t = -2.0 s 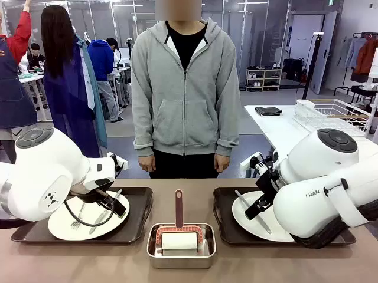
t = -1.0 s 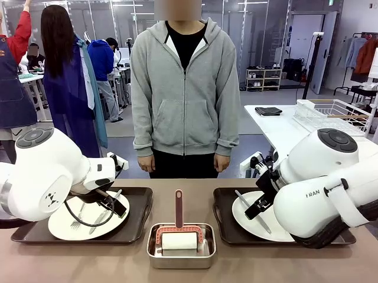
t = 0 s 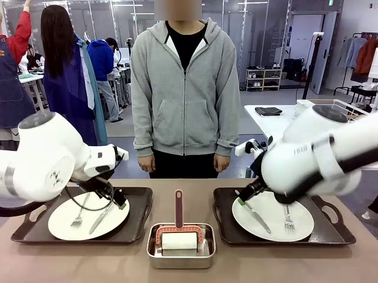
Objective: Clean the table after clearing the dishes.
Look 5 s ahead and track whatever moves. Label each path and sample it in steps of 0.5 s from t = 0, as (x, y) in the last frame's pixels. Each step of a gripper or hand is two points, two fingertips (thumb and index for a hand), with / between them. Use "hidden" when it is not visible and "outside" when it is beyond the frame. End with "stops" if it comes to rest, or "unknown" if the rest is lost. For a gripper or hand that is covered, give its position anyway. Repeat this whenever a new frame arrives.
hand on the left: (154, 169)/(151, 172) (154, 169)/(151, 172) (154, 169)/(151, 172) (154, 169)/(151, 172) (154, 169)/(151, 172) (155, 169)/(151, 172) (155, 169)/(151, 172) (155, 169)/(152, 172) (154, 168)/(150, 171) (136, 164)/(132, 167) (100, 175)/(95, 179)
hand on the right: (215, 168)/(219, 172) (215, 168)/(219, 172) (215, 168)/(219, 172) (215, 168)/(219, 172) (215, 168)/(219, 172) (215, 168)/(219, 172) (215, 169)/(219, 172) (216, 169)/(219, 173) (218, 169)/(221, 173) (218, 169)/(221, 172) (196, 177)/(200, 183)
robot's left gripper: (123, 208)/(105, 196) (120, 167)/(111, 170) (74, 154)/(84, 170) (74, 152)/(85, 168) (43, 150)/(56, 168) outside outside stops
robot's right gripper: (260, 191)/(241, 202) (249, 168)/(237, 166) (260, 163)/(262, 146) (259, 164)/(261, 146) (293, 159)/(300, 138) (369, 163)/outside outside stops

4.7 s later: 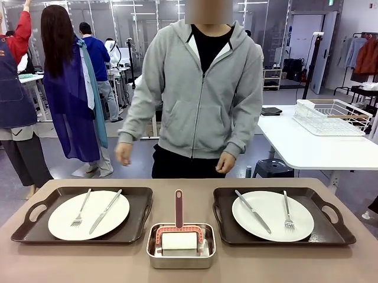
dark brown tray: (84, 215) (84, 215) (84, 215) (127, 190) (200, 153) (252, 131) (273, 126) (280, 125) (283, 124) stops
white plate: (89, 215) (89, 215) (89, 215) (128, 188) (199, 152) (250, 130) (270, 124) (278, 123) (281, 123) stops
silver fork: (81, 209) (81, 209) (81, 209) (118, 184) (191, 152) (246, 132) (268, 125) (277, 125) (280, 124) (281, 124) (281, 121)
silver table knife: (105, 212) (105, 212) (105, 212) (139, 185) (199, 149) (246, 128) (266, 123) (274, 122) (277, 121) stops
hand on the left: (129, 162)/(125, 165) (80, 184)/(75, 187) (32, 205)/(26, 210) (75, 185)/(72, 193) (169, 153)/(170, 165) (248, 133)/(249, 143) (283, 128)/(282, 136) (292, 128)/(291, 134) (295, 127)/(294, 132) (290, 124)/(288, 129) (281, 119)/(278, 123)
hand on the right: (217, 169)/(220, 172) (181, 182)/(187, 190) (145, 195)/(153, 209) (174, 169)/(179, 181) (219, 134)/(219, 141) (245, 112)/(243, 118) outside outside outside outside outside
robot's left gripper: outside outside outside outside outside outside (9, 89)/(18, 110) (96, 73)/(97, 89) (151, 102)/(151, 108) (172, 126)/(173, 126) (174, 137)/(178, 131)

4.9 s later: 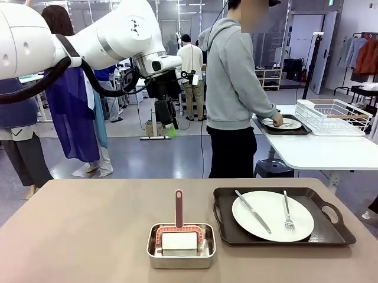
silver fork: (281, 124) (281, 109) (282, 95) (282, 81) (283, 80) (284, 81) (287, 82) (302, 87) (307, 104) hidden hidden
dark gray cloth: (267, 110) (272, 101) (277, 92) (282, 83) (280, 82) (279, 81) (280, 84) hidden (255, 93) hidden (265, 98)
hand on the left: (281, 122)/(278, 126) (281, 109)/(279, 113) (282, 96)/(279, 100) (282, 83)/(280, 87) (281, 82)/(280, 87) (280, 82)/(279, 87) (279, 85)/(279, 89) (299, 88)/(298, 92) (310, 99)/(308, 103) (289, 114)/(286, 117) (281, 116)/(279, 119)
hand on the right: outside outside outside (267, 77)/(272, 81) (268, 77)/(275, 79) (271, 77)/(279, 79) (279, 80)/(285, 83) outside outside outside outside
robot's left gripper: (174, 137)/(178, 130) (173, 138)/(177, 132) (173, 139)/(177, 132) (182, 170)/(183, 165) (183, 186)/(184, 182) (181, 196)/(184, 193) (176, 204)/(179, 201) (180, 208)/(182, 204) (180, 214)/(183, 210) (180, 218)/(181, 216) (181, 218)/(181, 217)

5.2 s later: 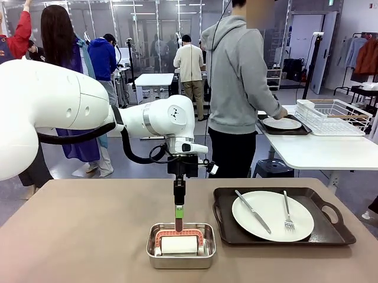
white plate: (282, 123) (282, 123) (282, 123) (282, 123) (282, 123) (282, 123) (282, 123) (282, 123) (282, 123) (280, 118) (278, 107)
silver table knife: (282, 116) (280, 98) (279, 91) (279, 90) (278, 90) (293, 91) (307, 97) hidden hidden hidden hidden
pink lint roller: (179, 231) (164, 208) (150, 202) (136, 208) (123, 213) (126, 212) (133, 210) (122, 216) (85, 219) (48, 221) (20, 225)
dark gray cloth: (265, 98) (277, 94) (280, 91) (278, 91) (276, 90) (265, 91) (255, 93) hidden hidden (273, 99) (284, 99)
hand on the left: (286, 112)/(285, 116) (281, 96)/(280, 101) (278, 89)/(277, 95) (276, 89)/(275, 94) (273, 89)/(273, 93) (292, 88)/(292, 93) (312, 90)/(309, 96) (307, 106)/(304, 111) (295, 120)/(293, 127) (288, 116)/(285, 121) (284, 103)/(283, 109)
robot's left gripper: (180, 219)/(181, 217) (173, 203)/(173, 203) (120, 171)/(119, 173) (109, 200)/(107, 203) (112, 206)/(109, 209) (115, 204)/(112, 207) (125, 202)/(123, 205) (116, 208)/(114, 212) (84, 212)/(82, 216) (39, 214)/(37, 218) (8, 215)/(7, 218)

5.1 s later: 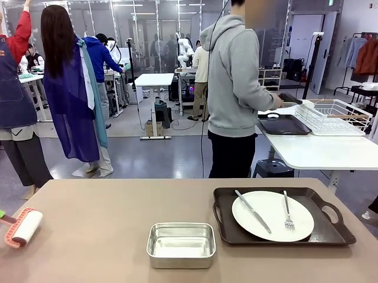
white plate: (278, 105) (292, 106) (286, 106) (285, 105) (304, 98) (339, 90) (347, 102) (347, 105) stops
pink lint roller: (15, 225) (5, 220) (7, 224) (8, 218) (28, 180) (93, 150) (142, 170) (152, 173) (164, 187) (176, 205) (180, 215)
dark gray cloth: (287, 99) (280, 97) (278, 100) (287, 99) (285, 100) (270, 100) (263, 102) hidden (265, 101) (267, 107) (268, 111)
hand on the left: (283, 101)/(282, 106) (292, 104)/(290, 108) (288, 103)/(287, 108) (287, 101)/(286, 106) (304, 94)/(302, 100) (342, 81)/(341, 90) (350, 89)/(351, 96) (336, 101)/(334, 109) (288, 129)/(284, 134) (254, 144)/(248, 148) (248, 144)/(241, 148)
hand on the right: outside outside outside outside (281, 92)/(286, 94) outside outside outside (258, 97)/(264, 99) (257, 105)/(263, 107) (253, 115)/(258, 118)
robot's left gripper: (2, 216)/(0, 219) outside outside outside (4, 170)/(3, 171) (90, 128)/(91, 126) (145, 158)/(148, 155) (154, 161)/(156, 159) (160, 171)/(162, 168) (177, 195)/(177, 193) (184, 205)/(185, 203)

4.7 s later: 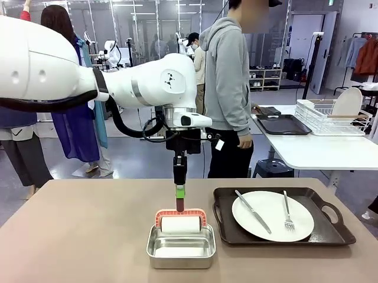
pink lint roller: (180, 211) (181, 217) (181, 223) (181, 226) stops
hand on the left: (250, 144)/(243, 148) (247, 144)/(240, 148) (244, 144)/(237, 147) (207, 150)/(203, 153) (164, 158)/(161, 162) (157, 165)/(154, 168) (169, 172)/(165, 175) (169, 174)/(165, 178) (152, 176)/(148, 179) (155, 176)/(152, 179) (166, 173)/(163, 177)
hand on the right: (256, 110)/(262, 112) (251, 118)/(254, 121) (245, 126)/(247, 131) (236, 139)/(237, 143) (226, 153)/(228, 156) (224, 163)/(227, 167) (231, 174)/(235, 177) (231, 176)/(235, 179) (219, 176)/(223, 180) (220, 176)/(224, 179) (231, 174)/(235, 178)
robot's left gripper: (182, 198)/(182, 196) (185, 210)/(185, 208) (183, 214)/(185, 209) (184, 211)/(186, 204) (182, 203)/(184, 194) (181, 202)/(183, 193) (181, 201)/(183, 192) (155, 149)/(154, 148) (63, 168)/(72, 174) outside outside

